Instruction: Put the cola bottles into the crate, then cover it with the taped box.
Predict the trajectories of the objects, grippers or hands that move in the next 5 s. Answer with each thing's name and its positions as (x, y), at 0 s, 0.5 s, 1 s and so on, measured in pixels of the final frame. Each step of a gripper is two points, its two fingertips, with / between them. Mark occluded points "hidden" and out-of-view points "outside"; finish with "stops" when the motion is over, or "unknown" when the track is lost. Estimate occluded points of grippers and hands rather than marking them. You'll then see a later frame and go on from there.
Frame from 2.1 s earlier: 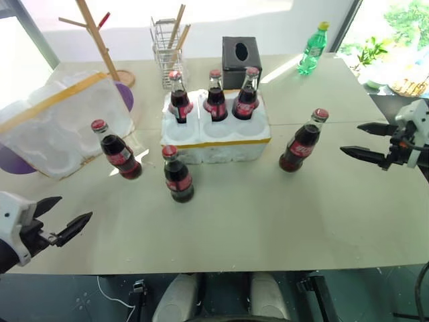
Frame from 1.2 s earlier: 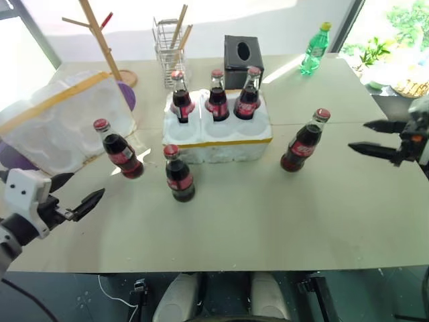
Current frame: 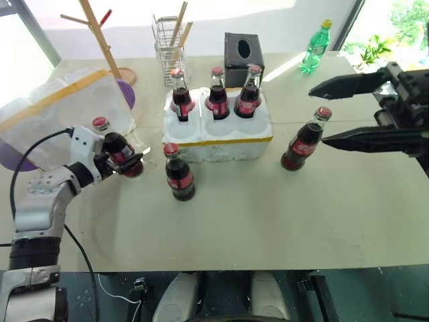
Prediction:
glass cola bottle: (119, 151) (113, 142) (136, 66) (174, 104) (179, 119) (177, 119) (177, 119) (174, 119) (171, 119) (168, 120) (166, 120)
glass cola bottle: (178, 175) (178, 175) (178, 175) (178, 175) (178, 175) (175, 174) (175, 174) (175, 174) (188, 141) (205, 99) (210, 98)
glass cola bottle: (304, 142) (304, 142) (304, 142) (304, 142) (303, 141) (298, 140) (298, 140) (298, 140) (295, 139) (292, 138) (290, 138)
white foam box with yellow tape: (62, 124) (60, 121) (60, 121) (60, 121) (60, 121) (56, 122) (56, 122) (56, 122) (55, 123) (52, 124) (52, 125)
left gripper: (119, 141)/(143, 154) (117, 137)/(141, 150) (152, 72)/(173, 84) (182, 105)/(196, 120) (165, 109)/(182, 131) (131, 138)/(139, 168) (125, 153)/(132, 187) (126, 150)/(132, 186) (131, 144)/(140, 176) (138, 136)/(149, 166) (144, 134)/(157, 162)
right gripper: (308, 93)/(321, 140) (309, 96)/(317, 140) (308, 99)/(307, 138) (305, 102)/(301, 139) (289, 108)/(285, 146) (237, 142)/(234, 180) (200, 154)/(193, 181) (175, 157)/(168, 187) (181, 131)/(174, 154) (193, 98)/(186, 114) (200, 97)/(191, 109)

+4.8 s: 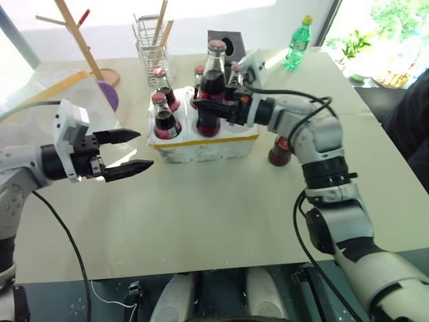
glass cola bottle: (212, 91) (208, 108) (207, 115) stops
glass cola bottle: (290, 138) (290, 138) (293, 138) (294, 138) (294, 138) (306, 109) (272, 62) (250, 102) (235, 111) (237, 113) (245, 113)
left gripper: (141, 134)/(154, 162) (148, 135)/(162, 162) (175, 135)/(188, 163) (193, 134)/(204, 163) (200, 136)/(210, 166) (198, 135)/(208, 165) (198, 132)/(209, 162) (186, 132)/(200, 160) (188, 127)/(201, 156) (82, 138)/(97, 168) outside
right gripper: (200, 91)/(192, 102) (199, 106)/(189, 120) (234, 111)/(219, 131) (296, 135)/(272, 148) (303, 138)/(278, 146) (303, 105)/(283, 113) (263, 61)/(246, 70) (241, 100)/(226, 111) (237, 107)/(220, 121) (296, 78)/(277, 100) (278, 98)/(273, 132)

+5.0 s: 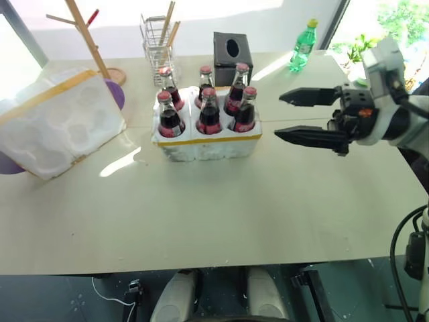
white foam box with yellow tape: (52, 125) (52, 125) (58, 119) (59, 119) (64, 115) (64, 115) (63, 115) (63, 113) (83, 89) (117, 41) (186, 52)
left gripper: outside outside outside (3, 152)/(25, 180) (20, 144)/(41, 170) (23, 144)/(45, 171) (23, 144)/(39, 160) (23, 147)/(30, 156) (33, 121)/(40, 129) (65, 76)/(72, 85) (112, 59)/(116, 66)
right gripper: (278, 98)/(273, 132) (288, 99)/(280, 131) (292, 101)/(281, 134) (293, 102)/(283, 135) (292, 104)/(282, 138) (294, 104)/(284, 139) (292, 105)/(282, 139) (292, 104)/(282, 138) (299, 104)/(287, 137) (302, 105)/(290, 136) (311, 105)/(297, 135)

